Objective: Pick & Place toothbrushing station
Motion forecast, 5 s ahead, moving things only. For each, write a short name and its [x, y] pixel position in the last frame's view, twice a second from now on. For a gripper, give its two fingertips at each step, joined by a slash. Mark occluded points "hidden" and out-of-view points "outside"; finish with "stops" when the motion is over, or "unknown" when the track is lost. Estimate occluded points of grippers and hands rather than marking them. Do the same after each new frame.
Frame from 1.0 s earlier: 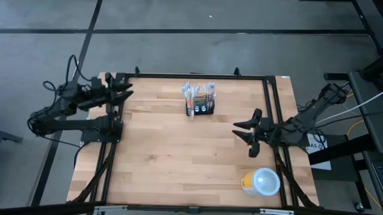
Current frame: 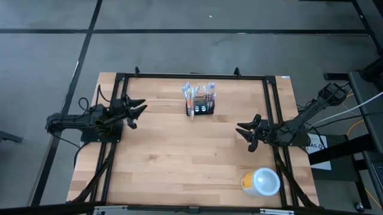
robot's left gripper: [146, 100]/[147, 105] [147, 103]/[149, 107] [147, 103]/[149, 106] [147, 103]/[149, 106] [147, 103]/[149, 106] [147, 103]/[149, 106] [147, 103]/[149, 106] [148, 105]/[150, 108] [152, 113]/[152, 118] stops
robot's right gripper: [236, 129]/[237, 124] [235, 130]/[237, 125] [235, 132]/[237, 127] [235, 146]/[235, 141] [237, 139]/[236, 135] [240, 126]/[240, 120] stops

